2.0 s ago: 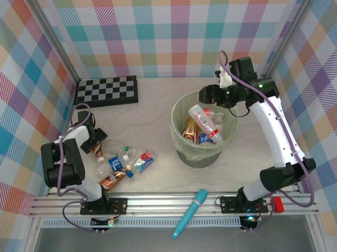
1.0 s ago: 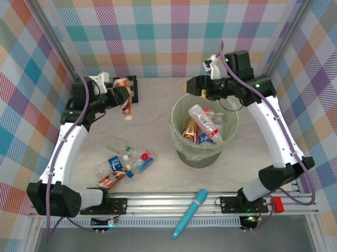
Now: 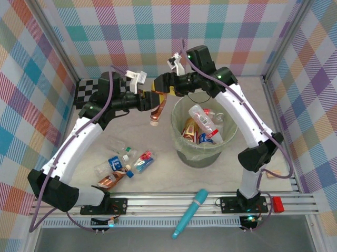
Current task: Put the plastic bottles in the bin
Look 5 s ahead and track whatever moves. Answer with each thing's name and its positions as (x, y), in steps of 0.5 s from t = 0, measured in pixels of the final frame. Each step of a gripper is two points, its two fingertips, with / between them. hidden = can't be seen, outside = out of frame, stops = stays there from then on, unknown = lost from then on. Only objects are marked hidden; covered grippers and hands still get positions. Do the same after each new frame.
brown coffee bottle: (159, 102) (157, 97) (189, 89) (193, 112) (195, 130) (192, 130) (187, 131) (189, 129) stops
blue-capped bottle with red and blue label: (142, 163) (142, 163) (142, 163) (142, 163) (142, 163) (142, 163) (142, 163) (142, 163) (142, 163) (144, 160) (149, 148)
robot's left gripper: (158, 97)/(163, 98) (155, 96)/(165, 98) (137, 109)/(153, 111) (120, 129)/(137, 127) (124, 145)/(140, 144) (126, 152)/(142, 152) (128, 154)/(143, 153) (132, 158)/(148, 159) (131, 165)/(148, 165) (134, 166)/(147, 165) (139, 154)/(149, 154)
robot's right gripper: (152, 89)/(162, 92) (154, 83)/(162, 85) (186, 74)/(194, 76) (194, 104)/(203, 104) (187, 123)/(197, 123) (188, 119)/(200, 118) (186, 128)/(194, 129) (188, 115)/(198, 116) (196, 112)/(206, 113) stops

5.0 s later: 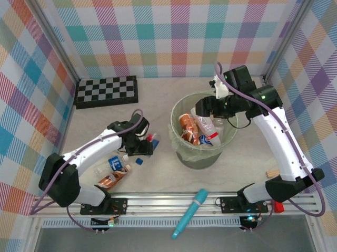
brown coffee bottle: (190, 129) (190, 129) (190, 129) (190, 129) (190, 129) (190, 129) (188, 128) (184, 127) (183, 126) (184, 125) (185, 125)
blue-capped bottle with red and blue label: (149, 148) (144, 113) (151, 101) (154, 95) (160, 95) (188, 101) (204, 111) (201, 130) (203, 133) stops
robot's left gripper: (139, 154)/(149, 153) (134, 120)/(144, 120) (144, 104)/(153, 103) (148, 103)/(156, 101) (145, 105)/(160, 102) (137, 113)/(152, 108) (137, 120)/(153, 115) (137, 120)/(153, 115) (137, 122)/(153, 116) (137, 122)/(153, 116) (117, 140)/(135, 134)
robot's right gripper: (197, 111)/(208, 112) (182, 88)/(193, 90) (152, 81)/(166, 85) (150, 81)/(160, 84) (151, 78)/(159, 80) (194, 66)/(202, 67) (200, 108)/(208, 109) (197, 123)/(205, 124) (193, 120)/(208, 121) (180, 102)/(192, 101) (174, 109)/(185, 108)

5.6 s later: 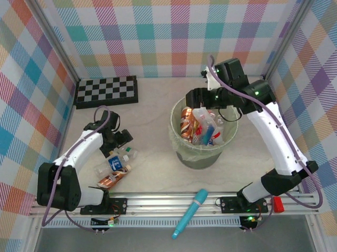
clear bottle with green label: (120, 148) (124, 140) (127, 133) (135, 120) (146, 102) (157, 98) (162, 100) (167, 96) (188, 91) (212, 106) (220, 121)
robot's left gripper: (112, 152)/(128, 141) (121, 151)/(133, 141) (127, 146)/(136, 140) (129, 122)/(138, 117) (146, 102)/(153, 99) (162, 102)/(167, 101) (166, 103)/(170, 102) (164, 103)/(170, 102) (160, 102)/(169, 102) (161, 102)/(169, 101) (141, 111)/(154, 108)
robot's right gripper: (187, 101)/(200, 101) (189, 103)/(202, 103) (190, 104)/(203, 105) (192, 102)/(207, 103) (177, 87)/(189, 90) (158, 80)/(171, 84) (156, 82)/(166, 85) (158, 81)/(167, 83) (185, 67)/(193, 70) (216, 84)/(225, 87) (217, 105)/(227, 107)

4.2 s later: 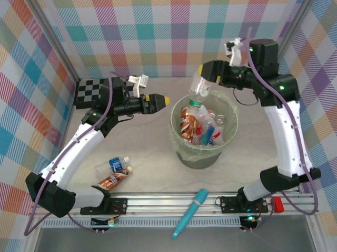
clear bottle with green label: (200, 90) (221, 117) (220, 123) (222, 128) (219, 133) stops
white-capped bottle with blue label: (112, 167) (112, 167) (112, 167) (112, 167) (112, 167) (112, 167) (112, 167) (113, 166) (116, 162) (125, 152) (129, 146)
robot's left gripper: (161, 101)/(169, 101) (157, 106)/(167, 104) (130, 122)/(145, 118) (122, 133)/(139, 129) (114, 149)/(129, 145) (109, 161)/(125, 156) (104, 171)/(121, 157) (104, 174)/(119, 159) (112, 167)/(125, 153) (121, 155)/(134, 142) (128, 156)/(137, 147)
robot's right gripper: (200, 71)/(209, 73) (218, 95)/(229, 97) (214, 109)/(224, 110) (211, 100)/(227, 99) (219, 119)/(230, 119) (214, 123)/(223, 124) (209, 108)/(222, 109) (209, 108)/(222, 108) (210, 109)/(223, 109) stops

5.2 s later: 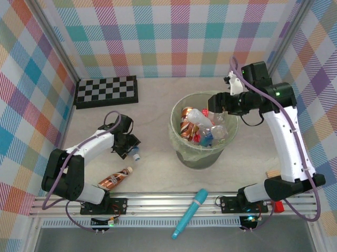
brown coffee bottle: (187, 123) (187, 123) (187, 123) (187, 123) (187, 123) (187, 123) (187, 123) (188, 122) (190, 120) stops
white-capped bottle with blue label: (130, 145) (138, 110) (152, 100) (159, 101) (160, 98) (188, 83) (209, 85) (210, 96) (210, 101) (210, 107) (210, 108)
robot's left gripper: (128, 154)/(137, 146) (136, 119)/(146, 114) (149, 106)/(156, 106) (157, 107)/(163, 108) (158, 106)/(164, 106) (154, 109)/(165, 109) (147, 112)/(159, 109) (146, 116)/(159, 112) (147, 116)/(159, 112) (147, 117)/(159, 112) (144, 120)/(157, 114)
robot's right gripper: (209, 107)/(222, 109) (198, 97)/(210, 100) (168, 85)/(181, 88) (153, 87)/(166, 90) (156, 87)/(164, 89) (183, 67)/(191, 68) (212, 74)/(222, 72) (204, 91)/(212, 88) (208, 100)/(216, 96) (213, 81)/(226, 77) (211, 93)/(215, 92)

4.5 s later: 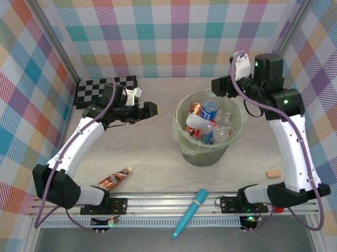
white-capped bottle with blue label: (210, 107) (210, 108) (209, 110) (210, 113) (210, 118) stops
brown coffee bottle: (115, 179) (115, 179) (115, 179) (115, 179) (115, 179) (115, 179) (115, 179) (115, 179) (117, 180) (124, 176) (132, 153)
whitish bottle with red stripe: (203, 124) (202, 126) (200, 127) (199, 129) stops
robot's left gripper: (147, 117)/(159, 112) (145, 119)/(157, 114) (140, 123)/(154, 117) (140, 123)/(154, 117) (138, 126)/(153, 120) (129, 129)/(147, 123) (103, 170)/(125, 163) (106, 179)/(128, 175) (108, 178)/(129, 179) (118, 174)/(132, 174) (128, 168)/(134, 168)
robot's right gripper: (213, 82)/(227, 78) (211, 93)/(215, 92) (215, 86)/(222, 86) (200, 92)/(209, 91) (214, 108)/(222, 108) (216, 91)/(227, 90) (209, 90)/(223, 90) (210, 91)/(223, 90) (213, 93)/(226, 92) (217, 94)/(231, 93) (218, 95)/(232, 94)

